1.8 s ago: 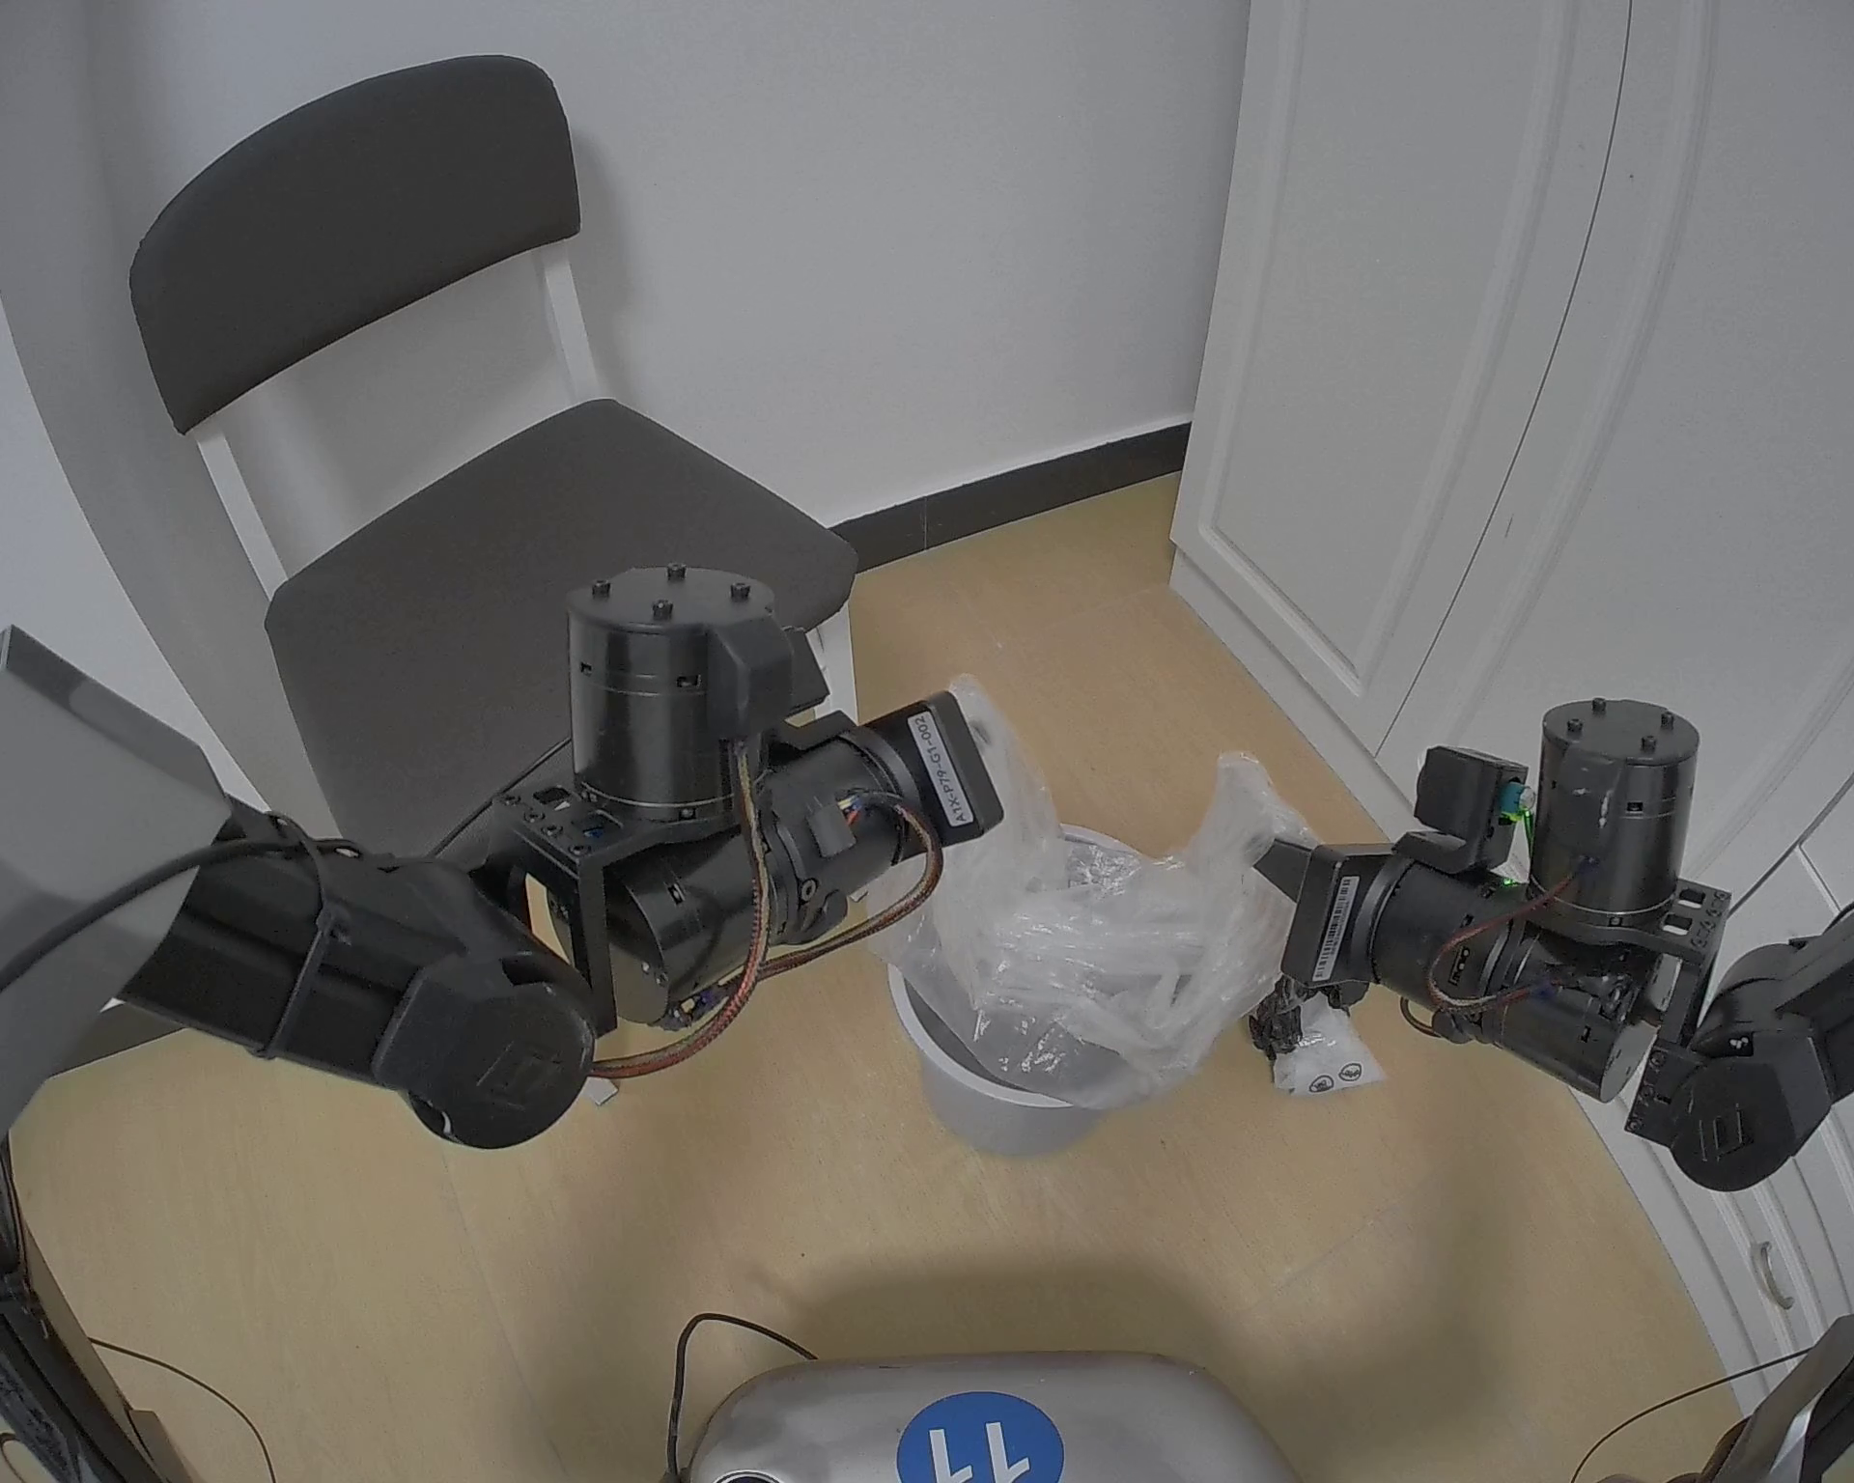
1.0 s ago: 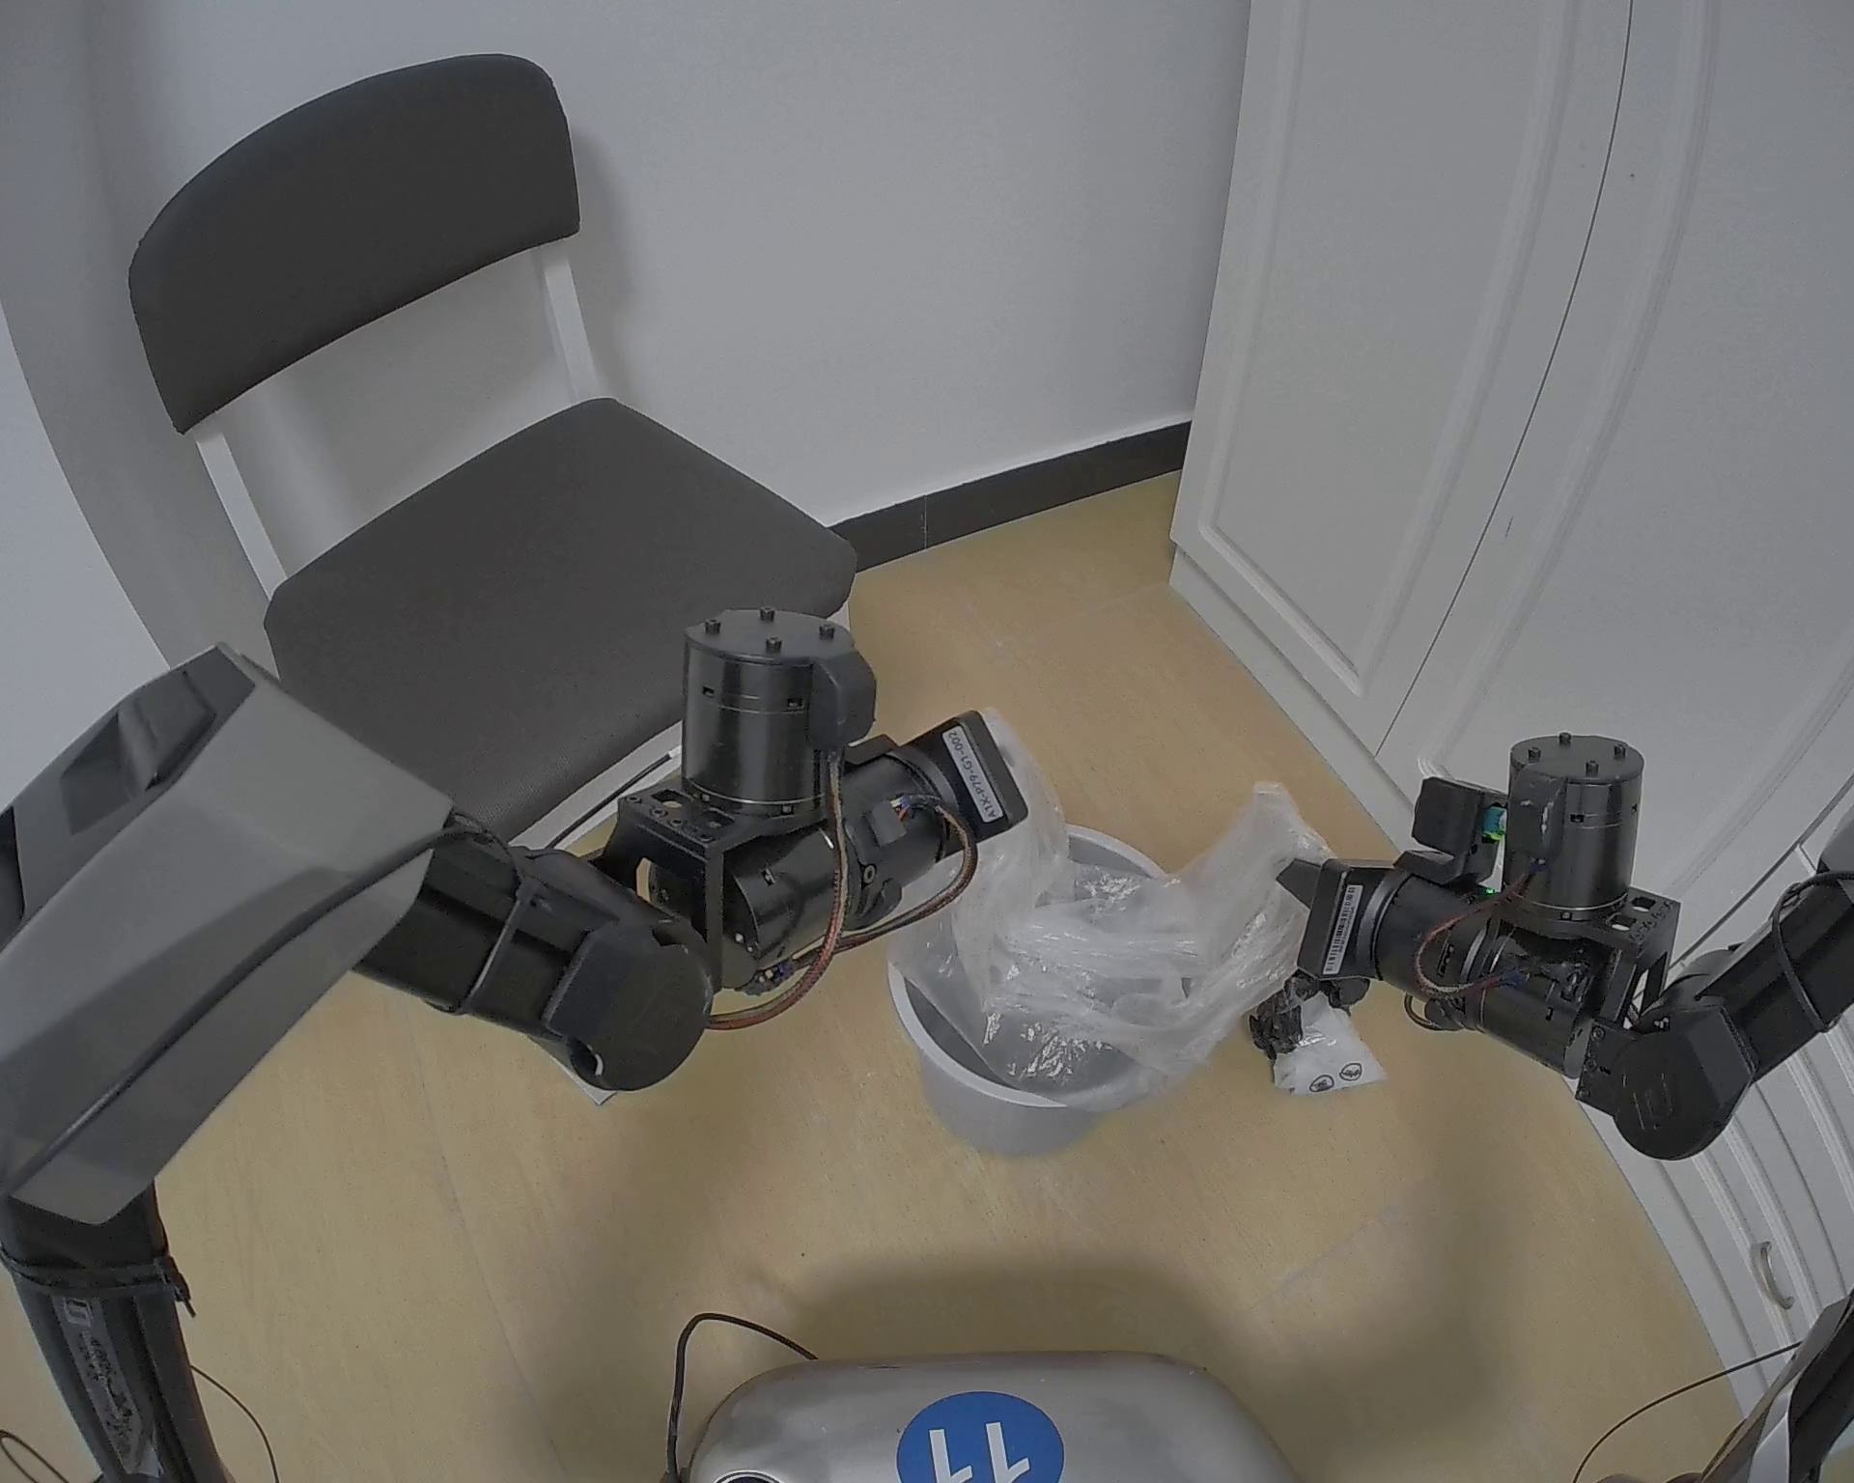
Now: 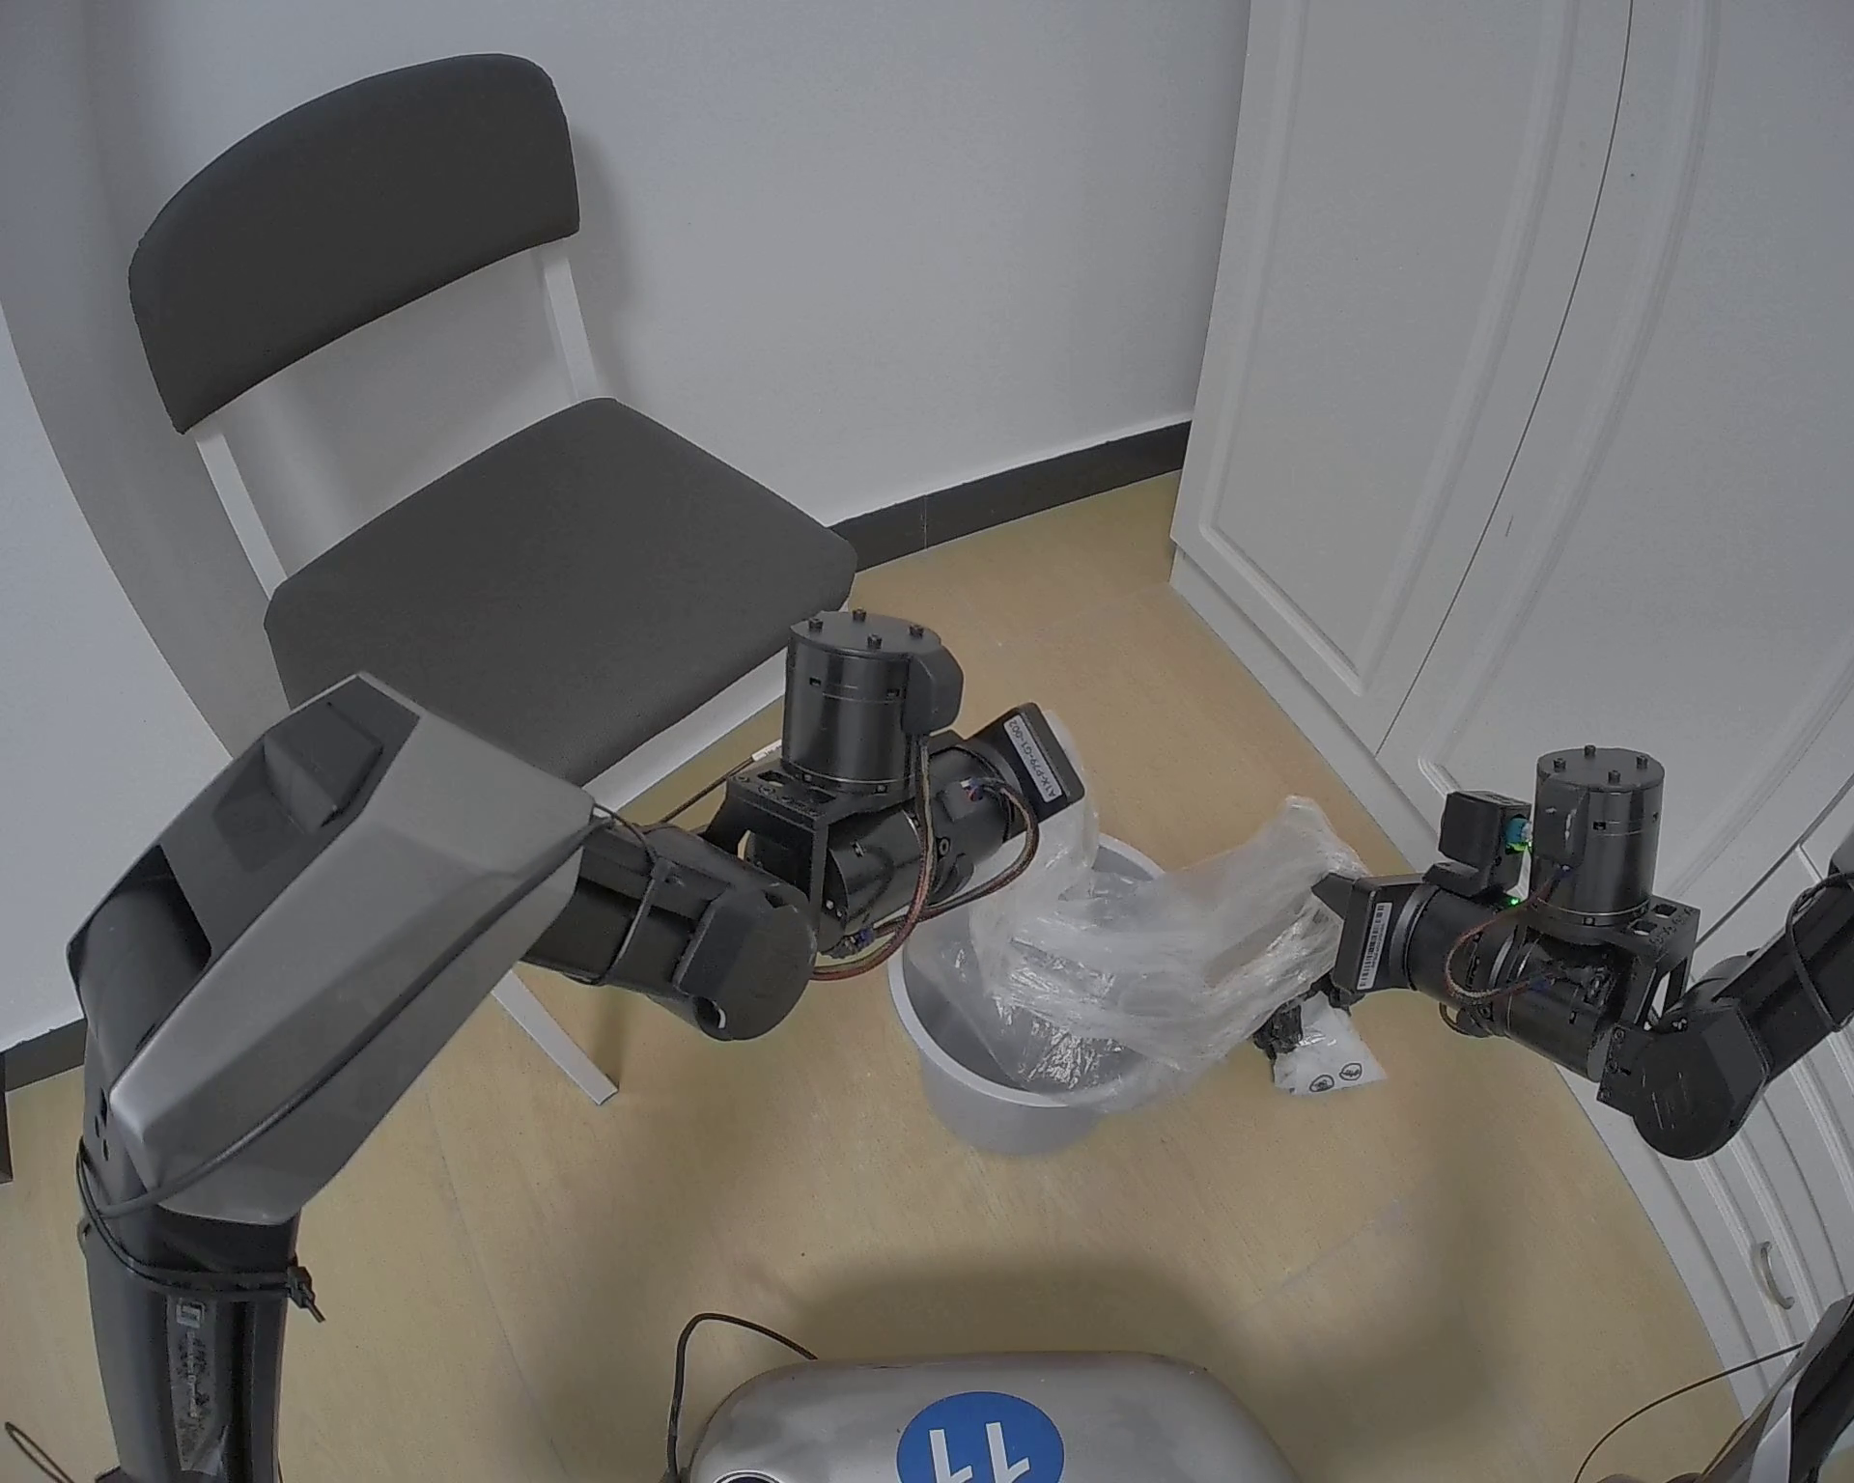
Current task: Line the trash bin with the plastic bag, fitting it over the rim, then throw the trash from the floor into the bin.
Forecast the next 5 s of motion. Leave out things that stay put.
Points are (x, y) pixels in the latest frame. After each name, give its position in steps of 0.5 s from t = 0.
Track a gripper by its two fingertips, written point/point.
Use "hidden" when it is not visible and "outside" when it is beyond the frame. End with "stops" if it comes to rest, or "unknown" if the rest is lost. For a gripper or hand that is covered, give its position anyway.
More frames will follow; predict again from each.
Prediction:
clear plastic bag: (1124, 944) (1112, 969) (1091, 970) (1090, 966) (1105, 969) (1120, 972) (1115, 984) (1101, 997) (1082, 1000) (1040, 966) (987, 951)
robot's left gripper: (1050, 761)/(1057, 757) (1041, 813)/(1047, 809) (1032, 816)/(1038, 813) (1029, 828)/(1035, 824) (1024, 880)/(1030, 876) (954, 843)/(960, 839) (827, 864)/(834, 864) (787, 940)/(794, 940) (772, 986)/(779, 988) (745, 950)/(752, 951) (740, 938)/(748, 939)
robot's right gripper: (1318, 880)/(1324, 880) (1304, 904)/(1311, 903) (1252, 935)/(1259, 934) (1245, 891)/(1251, 891) (1267, 868)/(1273, 869) (1320, 912)/(1326, 911) (1400, 976)/(1405, 973) (1395, 1009)/(1400, 1006) (1346, 1051)/(1352, 1047) (1273, 893)/(1279, 891) (1153, 837)/(1159, 837)

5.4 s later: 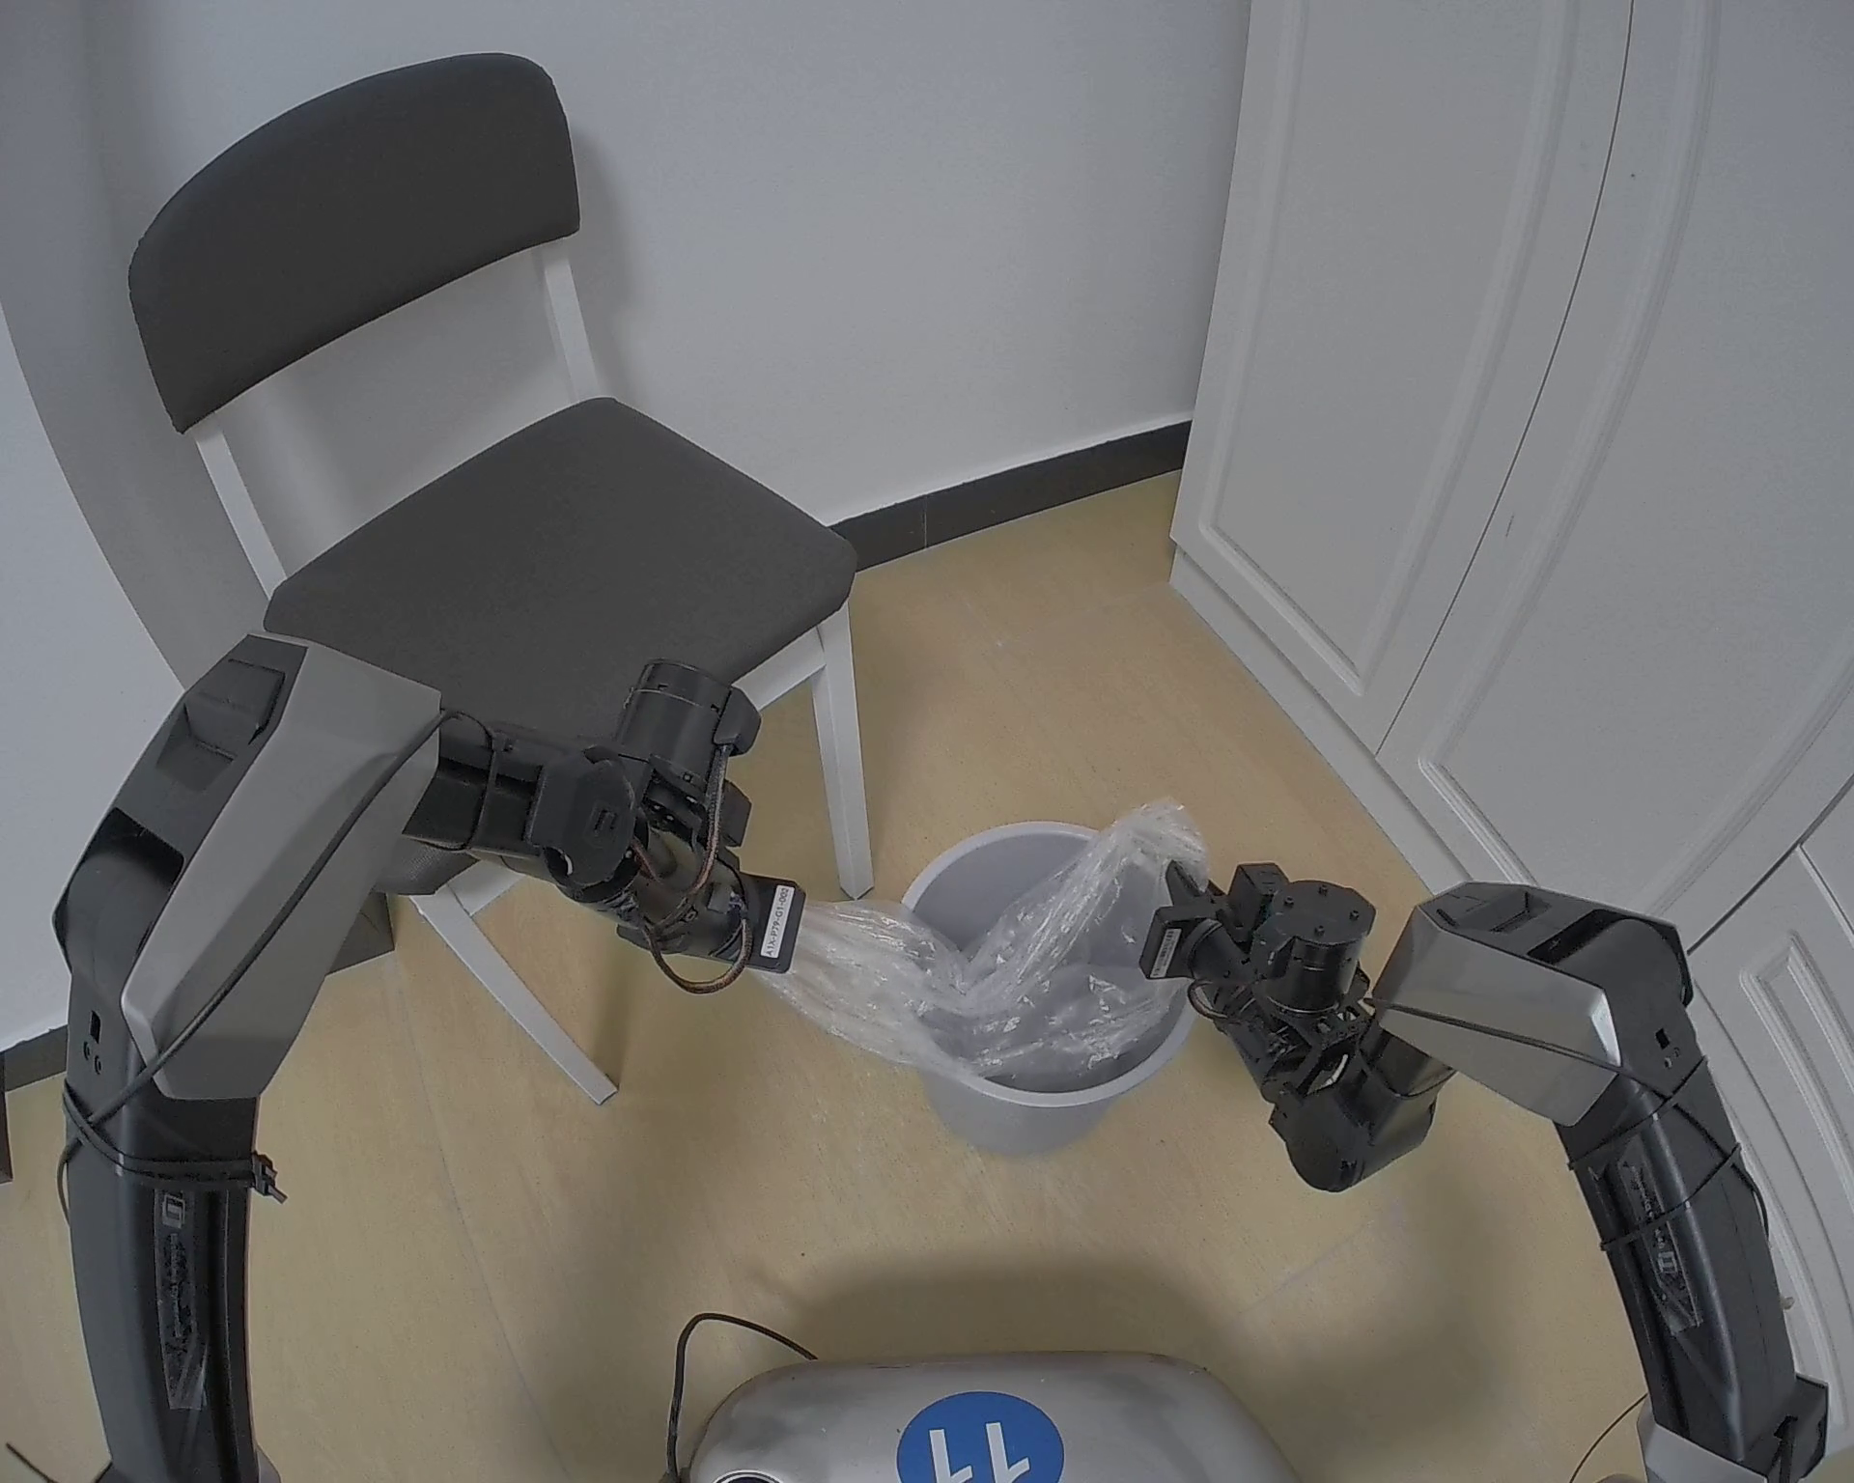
clear plastic bag: (994, 965) (1037, 985) (1054, 1006) (1054, 1026) (1057, 1047) (1074, 1042) (1094, 1033) (1089, 1021) (1077, 1009) stops
robot's left gripper: (759, 944)/(766, 945) (761, 967)/(768, 969) (735, 1008)/(742, 1011) (722, 1054)/(728, 1058) (738, 1095)/(744, 1099) (785, 1034)/(791, 1037) (861, 985)/(868, 988) (832, 947)/(839, 948) (811, 967)/(817, 969) stops
robot's right gripper: (1175, 868)/(1181, 868) (1301, 934)/(1307, 932) (1340, 969)/(1345, 966) (1343, 1012)/(1348, 1008) (1330, 1056)/(1334, 1052) (1317, 1045)/(1322, 1041) (1343, 1020)/(1347, 1016) (1341, 1011)/(1346, 1007) (1307, 1007)/(1312, 1003) (1308, 959)/(1313, 956) (1261, 1013)/(1353, 957)

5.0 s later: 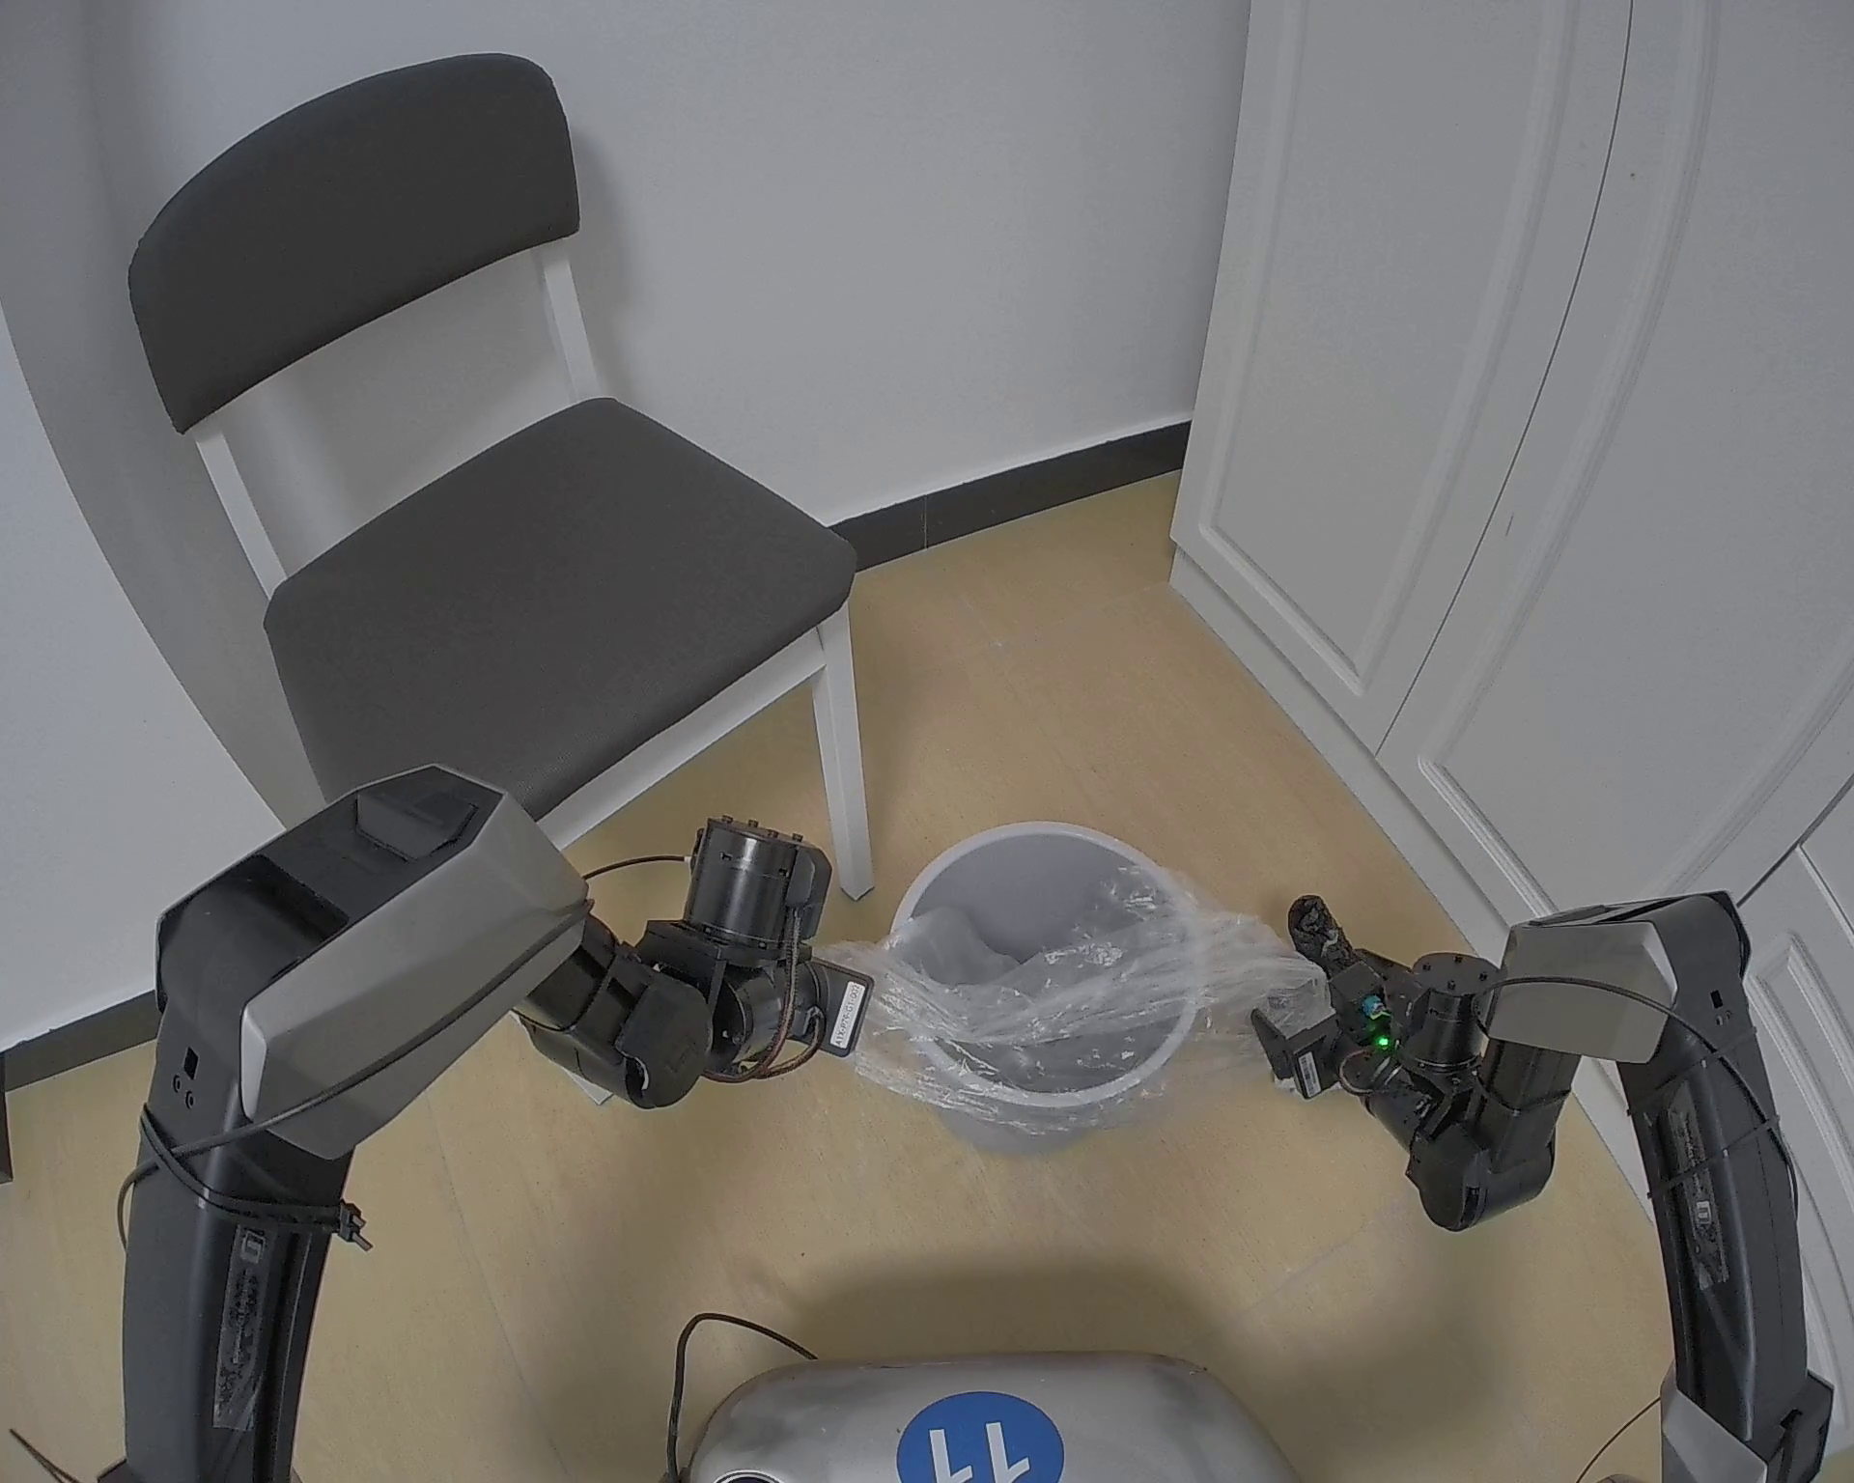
clear plastic bag: (1069, 1005) (1083, 1008) (1083, 1008) (1095, 1008) (1083, 1014) (1072, 1020) (1072, 1020) (1066, 1020) (1054, 1002) (1050, 957) (1057, 935)
robot's left gripper: (817, 971)/(823, 974) (817, 968)/(823, 971) (817, 969)/(824, 972) (766, 962)/(883, 1006) (748, 971)/(865, 1036) (712, 976)/(826, 1053) (709, 965)/(824, 1042) (710, 961)/(825, 1038) (707, 948)/(823, 1023) (699, 872)/(822, 938) (699, 821)/(828, 880)
robot's right gripper: (1261, 1013)/(1353, 957) (1255, 1068)/(1331, 1000) (1317, 1024)/(1379, 982) (1290, 902)/(1385, 869) (1211, 875)/(1322, 805) (1136, 977)/(1197, 848) (1107, 1021)/(1159, 893) (1106, 1002)/(1143, 914) (1108, 881)/(1112, 875) (1096, 754)/(1101, 750) (1062, 735)/(1068, 732)

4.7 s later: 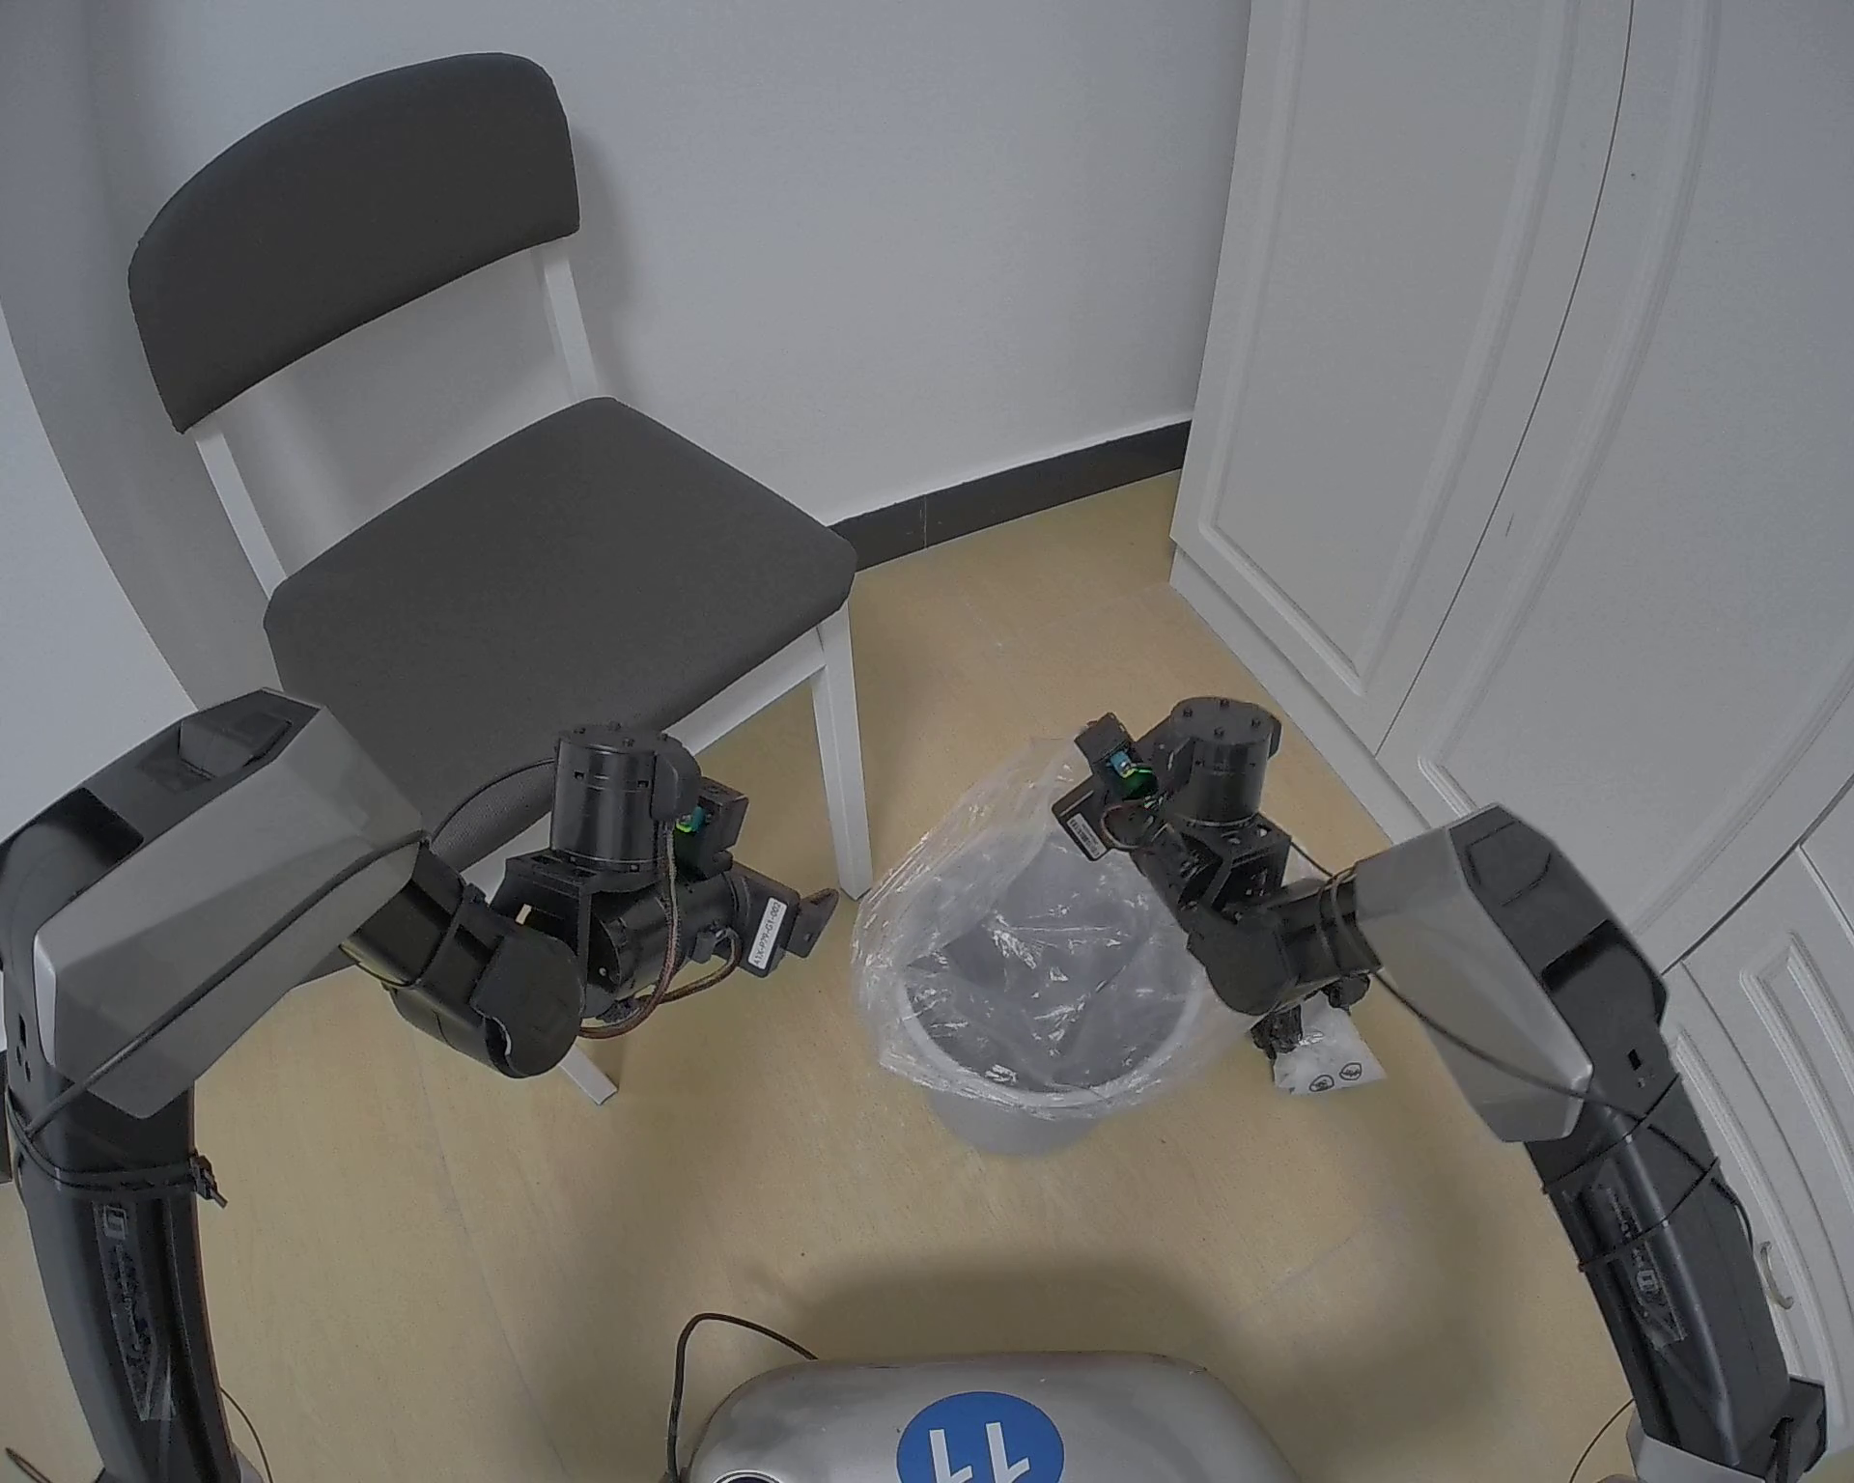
robot's left gripper: (700, 835)/(826, 897) (701, 814)/(832, 875) (717, 830)/(848, 894) (745, 837)/(881, 904) (796, 915)/(938, 970) (811, 919)/(959, 945) (782, 922)/(919, 938) (742, 890)/(875, 899) (722, 868)/(852, 872) (743, 902)/(880, 913) (775, 964)/(910, 994)
robot's right gripper: (1087, 732)/(1093, 728) (1030, 745)/(1036, 742) (972, 759)/(1090, 699) (1013, 863)/(1128, 794) (1129, 840)/(1259, 811) (1194, 836)/(1314, 869) (1240, 823)/(1347, 868) (1242, 828)/(1344, 873) (1239, 820)/(1337, 867) (1238, 856)/(1342, 892) (1238, 880)/(1344, 909)

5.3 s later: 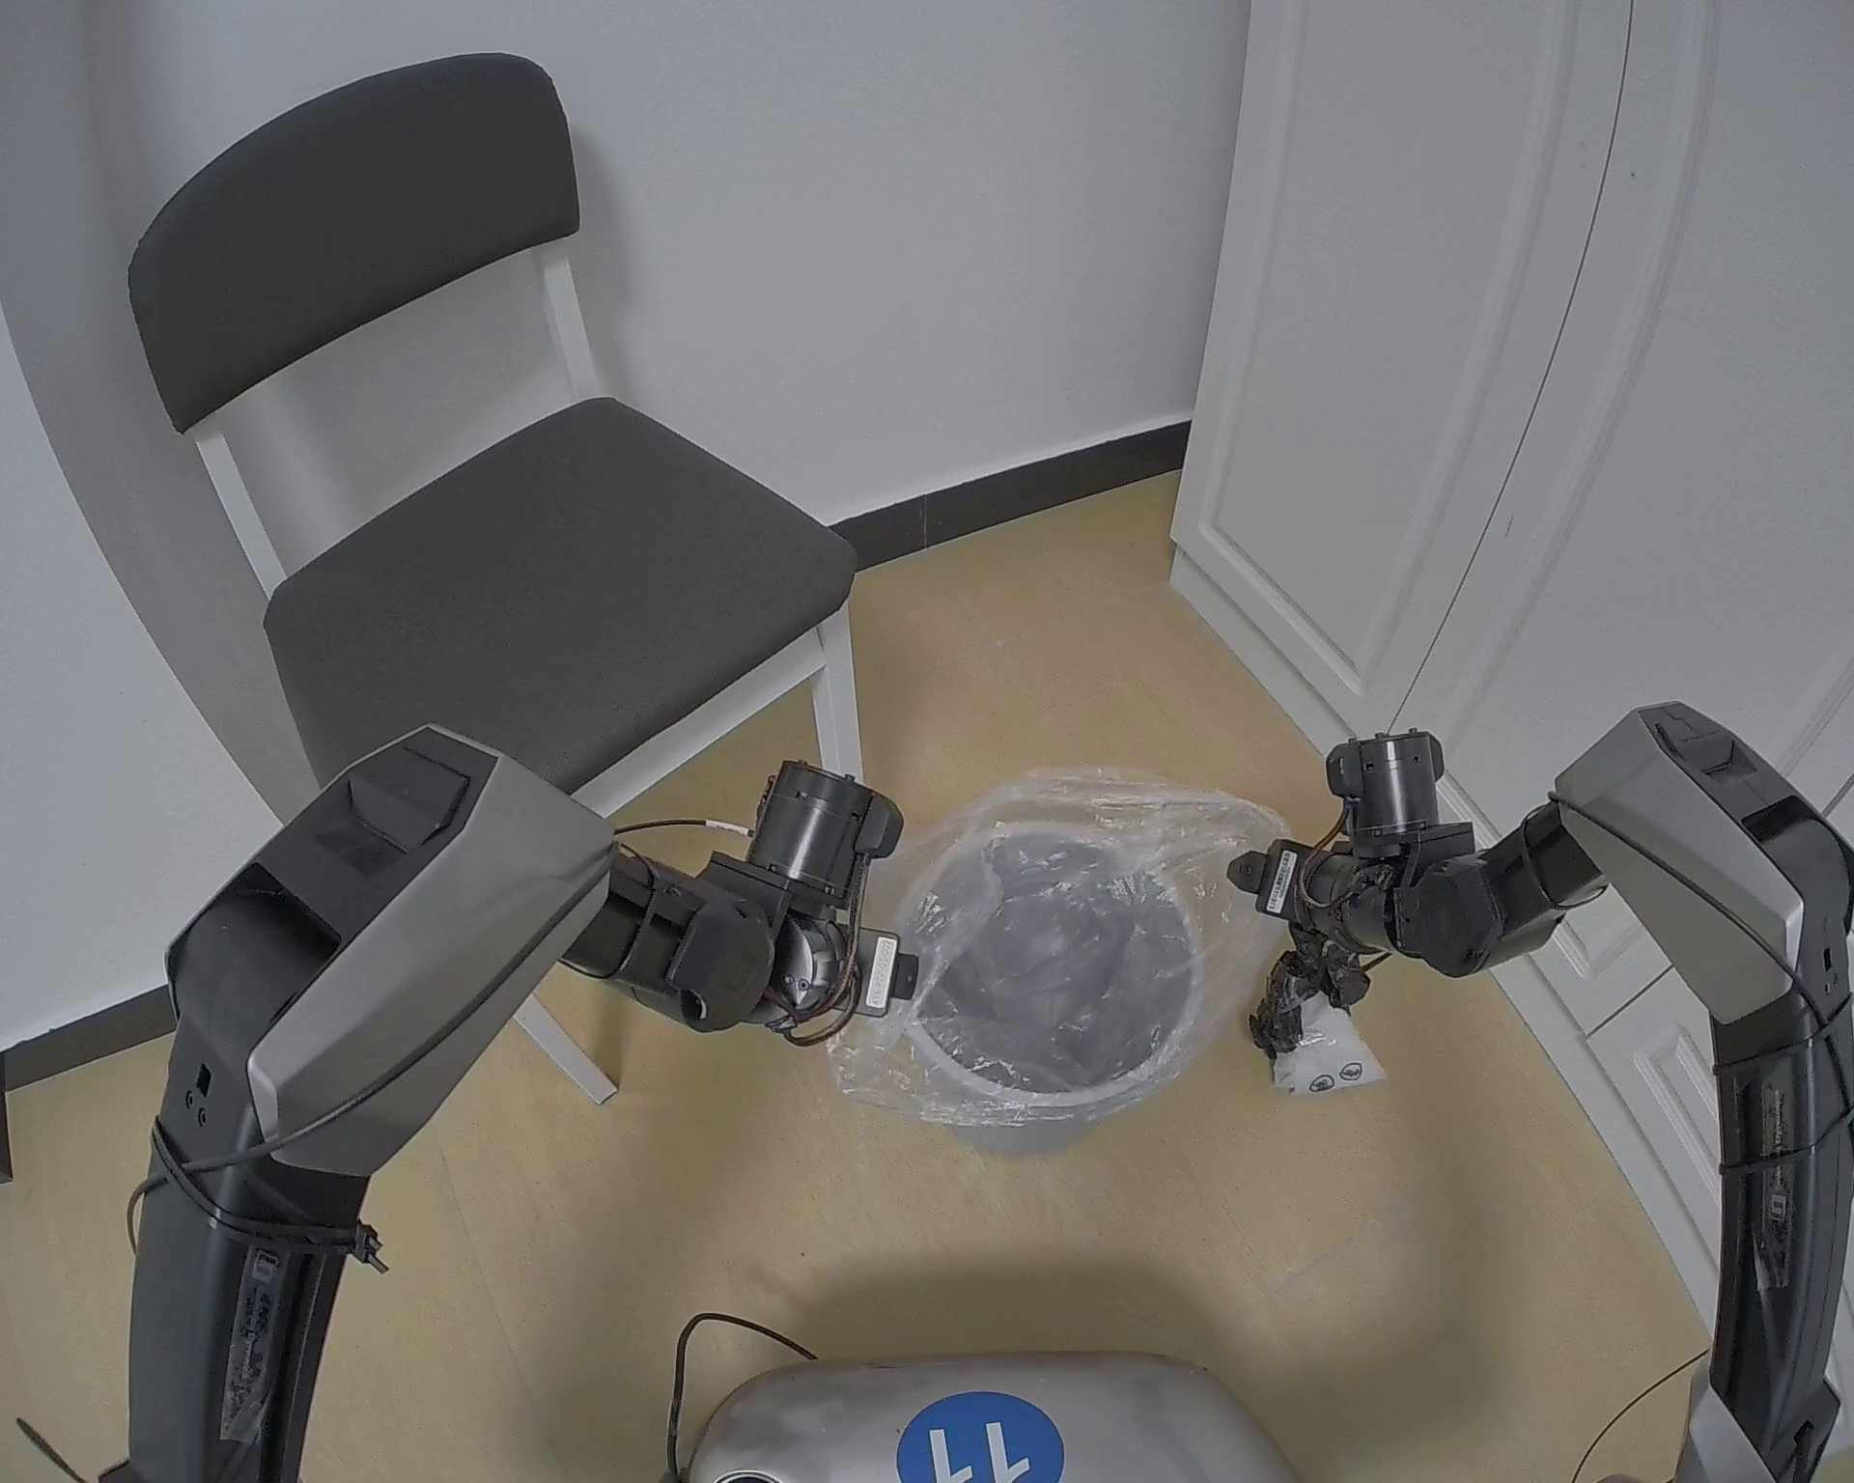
clear plastic bag: (1054, 944) (1046, 944) (1049, 947) (1050, 954) (1052, 959) (1053, 959) (1054, 959) (1052, 963) (1045, 971) (1039, 980) (1035, 989)
robot's left gripper: (764, 945)/(897, 970) (718, 907)/(844, 921) (719, 899)/(844, 909) (720, 904)/(841, 912) (704, 905)/(822, 910) (698, 884)/(821, 883) (736, 910)/(869, 919) (754, 948)/(891, 971) (774, 951)/(906, 971) (722, 924)/(845, 933) (722, 932)/(842, 941)
robot's right gripper: (1238, 872)/(1344, 901) (1246, 868)/(1346, 899) (1241, 858)/(1335, 897) (1224, 914)/(1320, 941) (1226, 920)/(1322, 946) (1229, 897)/(1332, 921) (1211, 843)/(1318, 865) (1165, 852)/(1263, 886) (1163, 854)/(1260, 891) (1165, 840)/(1259, 878) (1165, 832)/(1254, 874)

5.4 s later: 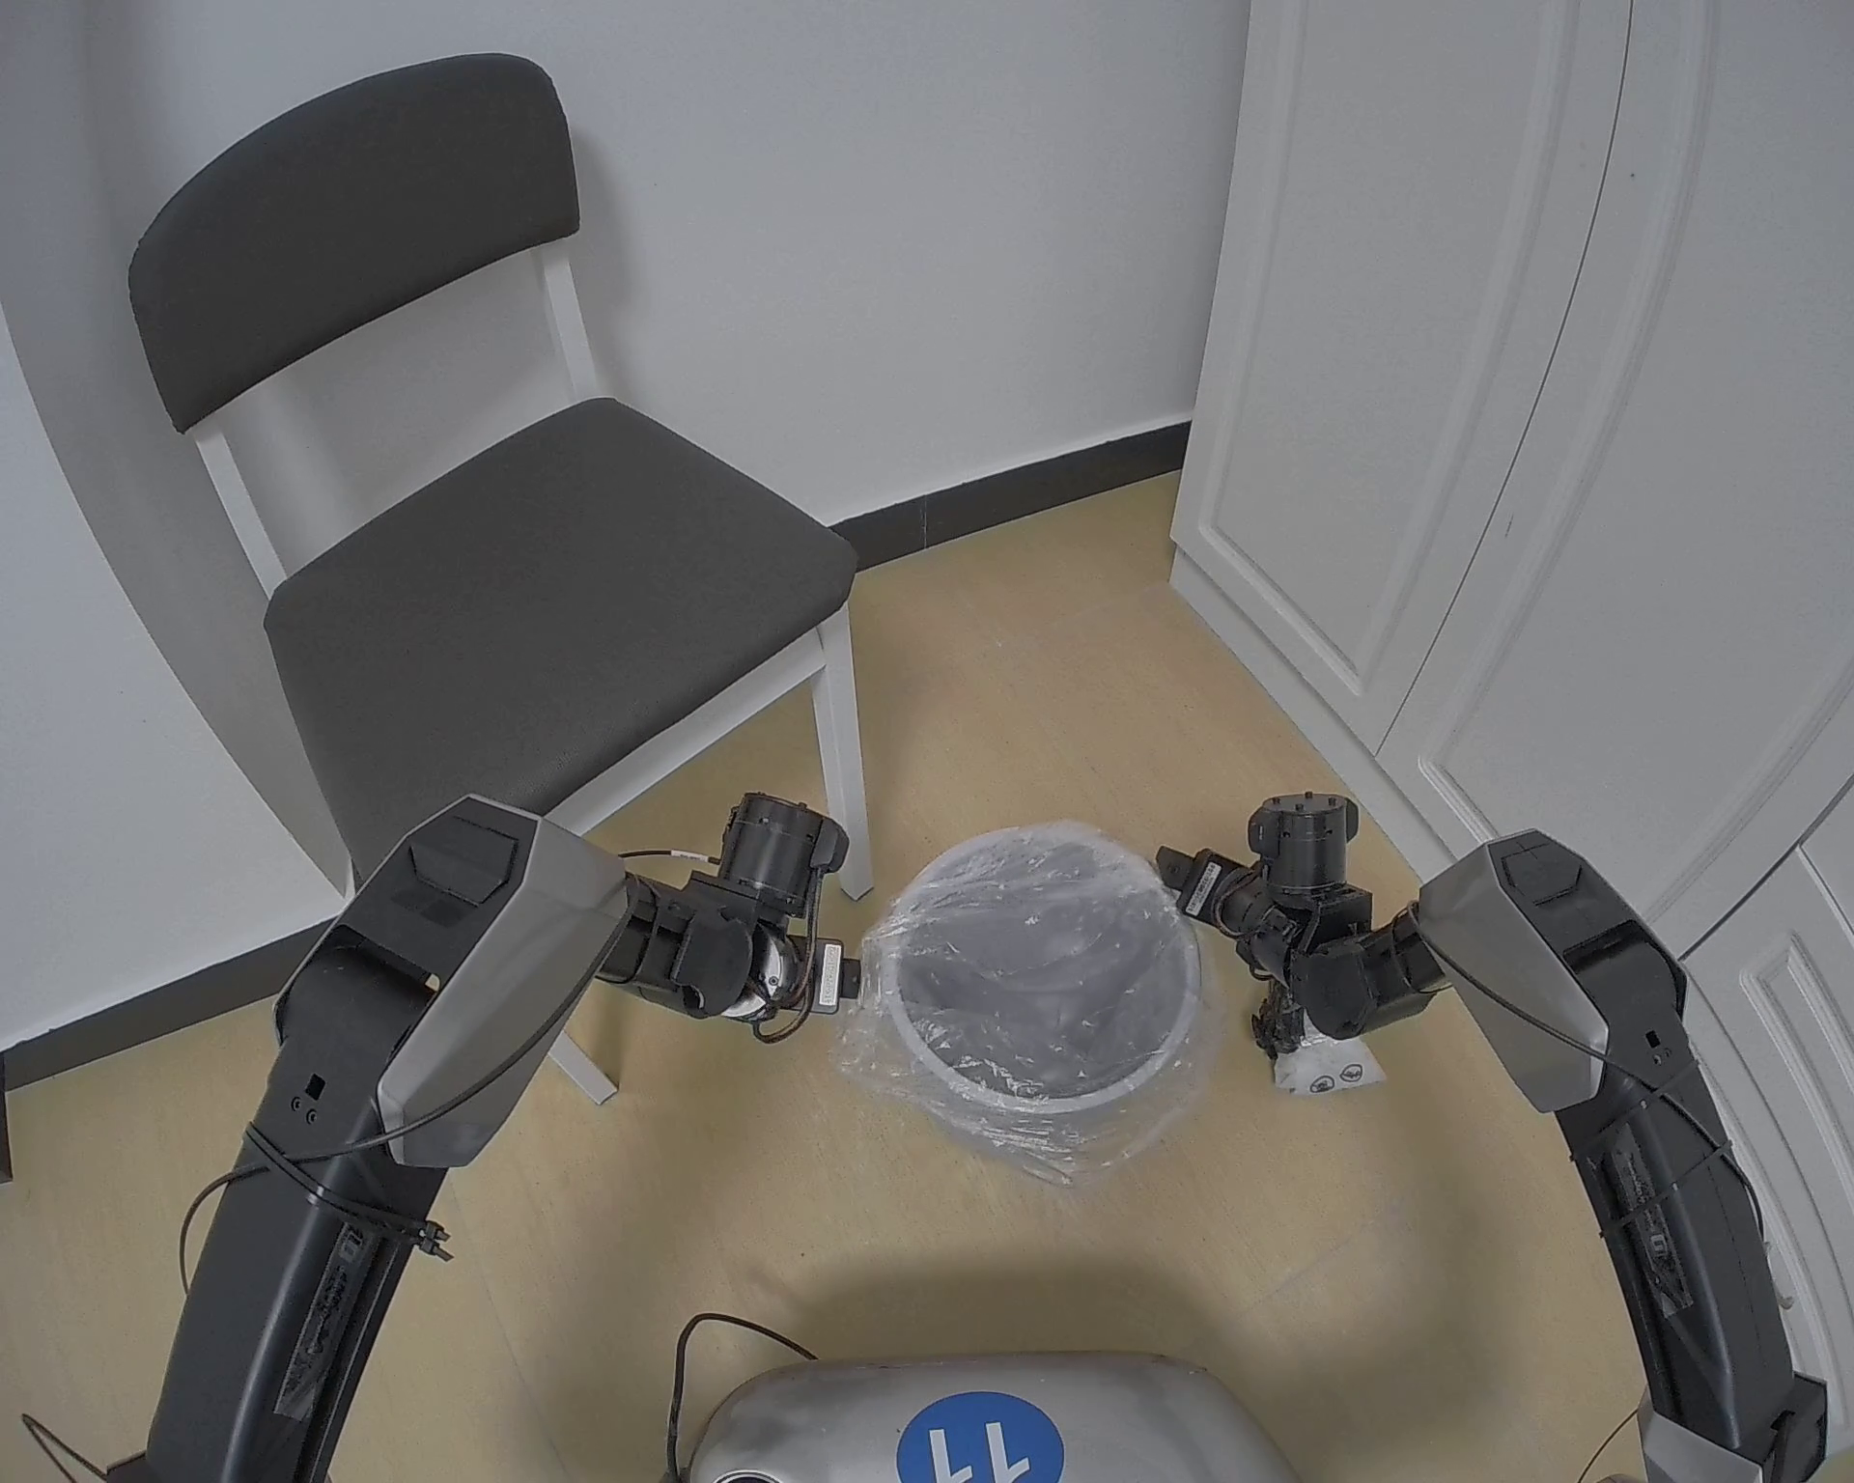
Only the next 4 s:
robot's left gripper: (720, 963)/(839, 976) (716, 960)/(837, 973) (701, 923)/(826, 935) (705, 902)/(837, 915) (797, 917)/(937, 951) (858, 858)/(967, 953) (929, 819)/(1018, 921) (932, 848)/(1010, 937) (975, 851)/(981, 856)
robot's right gripper: (1164, 861)/(1254, 898) (1166, 891)/(1258, 924) (1185, 853)/(1280, 888) (1197, 827)/(1298, 859) (1202, 818)/(1312, 839) (1285, 755)/(1400, 742) (1397, 707)/(1510, 677) (1439, 671)/(1550, 645) (1436, 674)/(1546, 648)

